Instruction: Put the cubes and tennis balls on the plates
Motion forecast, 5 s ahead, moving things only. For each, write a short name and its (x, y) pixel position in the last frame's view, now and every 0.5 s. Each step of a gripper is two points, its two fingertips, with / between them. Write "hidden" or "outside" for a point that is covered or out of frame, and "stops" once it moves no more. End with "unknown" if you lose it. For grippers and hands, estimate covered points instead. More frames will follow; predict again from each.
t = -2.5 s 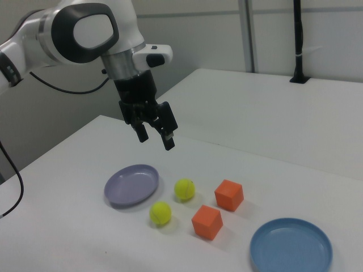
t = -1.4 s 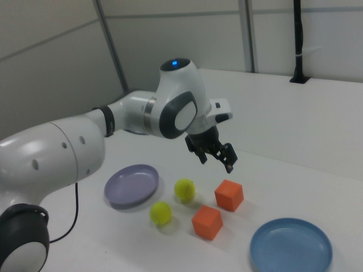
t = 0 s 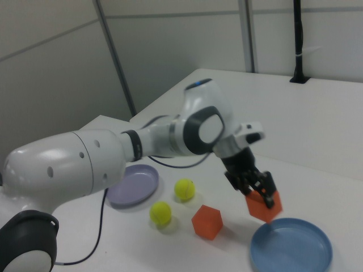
orange cube: (264, 205) (269, 243) (269, 251) stops
orange cube: (207, 222) (207, 222) (207, 222) (207, 222) (208, 222) (212, 221) (265, 207) (274, 215) (279, 225) (284, 233) (284, 233)
gripper: (271, 206)/(254, 202) (290, 225)/(264, 217) (251, 199)/(224, 194) (215, 204)/(190, 201) (219, 220)/(194, 220) (221, 220)/(204, 221) (273, 206)/(255, 202) (315, 220)/(293, 213) (301, 198)/(273, 190) (227, 169)/(206, 165) (187, 176)/(167, 174)

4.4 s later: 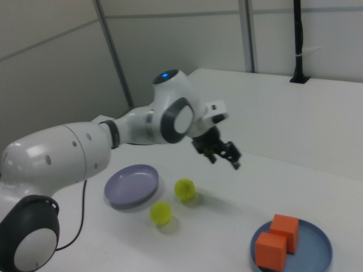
yellow tennis ball: (184, 189) (184, 189) (184, 189) (184, 189) (171, 188) (147, 186) (132, 186) (132, 189) stops
yellow tennis ball: (161, 213) (161, 213) (161, 213) (161, 213) (161, 213) (161, 213) (161, 213) (161, 213) (161, 213) (164, 212) (160, 203)
gripper: (237, 168)/(215, 163) (191, 175)/(170, 173) (187, 187)/(166, 187) (194, 189)/(176, 190) (190, 177)/(176, 177) (147, 172)/(133, 172) (141, 178)/(123, 177) (161, 179)/(143, 182) (170, 201)/(151, 205) (172, 217)/(154, 222) (173, 205)/(160, 208)

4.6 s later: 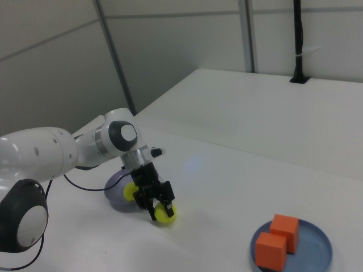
yellow tennis ball: (166, 212) (158, 199) (151, 187) (144, 174) (145, 172) stops
gripper: (172, 216)/(157, 219) (171, 195)/(158, 197) (156, 176)/(141, 178) (152, 161)/(134, 162) (156, 131)/(135, 133) (169, 131)/(144, 128) (178, 140)/(154, 135) (171, 149)/(146, 143) (175, 157)/(151, 149) (178, 158)/(153, 149) (188, 153)/(162, 145)

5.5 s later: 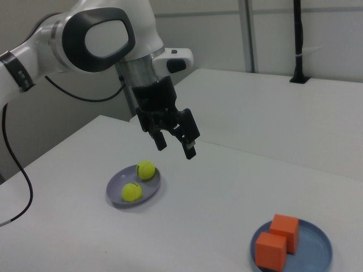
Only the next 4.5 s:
gripper: (191, 156)/(165, 149) (194, 161)/(168, 153) (193, 161)/(167, 153) (193, 161)/(167, 153) (193, 161)/(167, 153) (190, 161)/(163, 154) stops

